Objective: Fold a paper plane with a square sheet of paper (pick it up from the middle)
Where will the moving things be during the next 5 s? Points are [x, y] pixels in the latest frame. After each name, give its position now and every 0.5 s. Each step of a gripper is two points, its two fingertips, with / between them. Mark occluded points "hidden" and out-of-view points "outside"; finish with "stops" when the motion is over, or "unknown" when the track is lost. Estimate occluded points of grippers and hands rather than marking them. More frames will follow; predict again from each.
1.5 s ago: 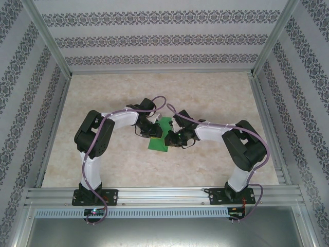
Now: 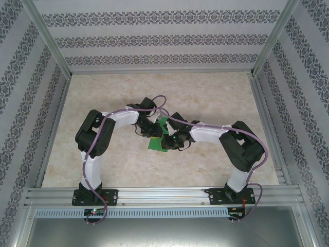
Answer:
robot's left gripper: [158, 138]/[161, 138] [158, 138]/[161, 138] [158, 138]/[161, 138] [158, 137]/[161, 137] [158, 137]/[161, 137] [158, 136]/[161, 136] [158, 136]/[161, 136] [158, 135]/[161, 135] [158, 135]/[161, 135] [159, 131]/[163, 130] [161, 138]/[164, 137]

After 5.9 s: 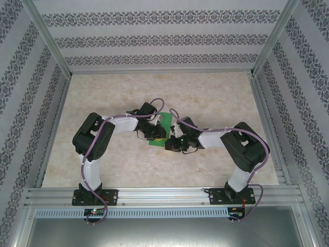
robot's left gripper: [163, 139]/[166, 138] [163, 138]/[166, 137] [164, 139]/[167, 138] [163, 138]/[166, 138] [162, 137]/[165, 136] [162, 130]/[165, 129] [159, 133]/[161, 132] stops
robot's right gripper: [165, 149]/[166, 149] [167, 146]/[168, 147] [167, 141]/[168, 142] [166, 142]/[167, 143] [166, 144]/[167, 144] [166, 144]/[167, 145] [168, 145]/[168, 145] [168, 145]/[169, 145] [167, 136]/[168, 137] [164, 135]/[164, 136] [169, 132]/[170, 132]

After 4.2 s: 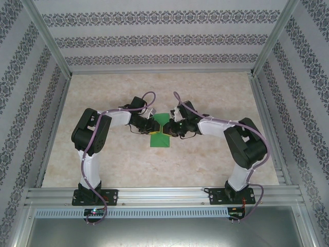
robot's right gripper: [163, 132]/[164, 133] [167, 135]/[168, 135] [166, 128]/[167, 128] [167, 132]/[168, 132] [167, 135]/[168, 136] [163, 143]/[164, 143] [169, 148]/[169, 148] [162, 138]/[163, 139] [166, 143]/[166, 143] [171, 139]/[174, 140] [165, 133]/[170, 134]

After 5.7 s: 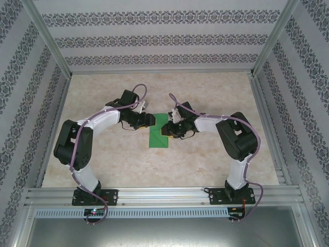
green folded paper: [159, 130] [158, 130] [158, 125] [154, 123] [154, 122] [156, 115] [155, 116] [156, 115] [156, 115] [157, 114] [161, 116]
robot's left gripper: [147, 126]/[155, 125] [142, 131]/[152, 128] [143, 126]/[152, 119] [148, 120]/[153, 112] [151, 118]/[154, 112] [152, 115]/[154, 112] [152, 116]/[154, 115] [153, 116]/[153, 116] [153, 113]/[154, 113] stops
robot's right gripper: [161, 134]/[164, 135] [158, 135]/[159, 135] [158, 124]/[158, 124] [156, 119]/[156, 119] [155, 118]/[155, 118] [155, 118]/[155, 118] [156, 118]/[156, 119] [158, 118]/[160, 120] [161, 120]/[165, 125] [157, 118]/[160, 123] [158, 119]/[159, 121]

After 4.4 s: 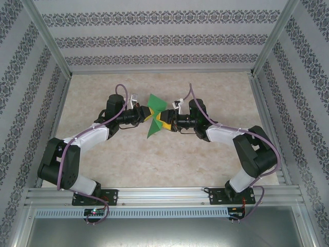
green folded paper: [156, 114] [160, 115] [163, 117] [167, 118] [199, 135] [189, 137] [178, 137] [170, 137] stops
robot's left gripper: [153, 113]/[154, 113] [153, 113]/[154, 112] [153, 114]/[155, 113] [151, 116]/[156, 111] [147, 119]/[155, 114] [143, 128]/[152, 123] [137, 137]/[146, 132] [138, 139]/[147, 133] [156, 131]/[164, 128] [162, 131]/[169, 129] [161, 135]/[168, 133]
robot's right gripper: [157, 118]/[160, 123] [158, 119]/[159, 121] [158, 120]/[159, 122] [168, 127]/[168, 127] [203, 133]/[203, 133] [187, 138]/[189, 138] [166, 143]/[169, 142] [162, 140]/[170, 140] [181, 141]/[189, 143] [181, 142]/[188, 144] [178, 143]/[184, 145]

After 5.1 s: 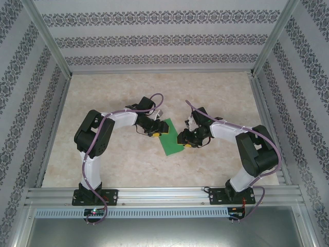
robot's left gripper: [161, 135]/[168, 133] [161, 135]/[168, 134] [161, 135]/[168, 134] [161, 135]/[168, 134] [161, 135]/[168, 134] [161, 135]/[168, 134] [161, 135]/[168, 134] [161, 135]/[168, 133] [160, 132]/[167, 130] [158, 128]/[163, 126] [157, 131]/[161, 131]
robot's right gripper: [178, 143]/[183, 145] [178, 143]/[180, 144] [174, 141]/[175, 142] [169, 139]/[171, 140] [173, 138]/[176, 140] [174, 140]/[175, 141] [170, 140]/[170, 140] [168, 139]/[168, 139] [167, 139]/[167, 139] stops

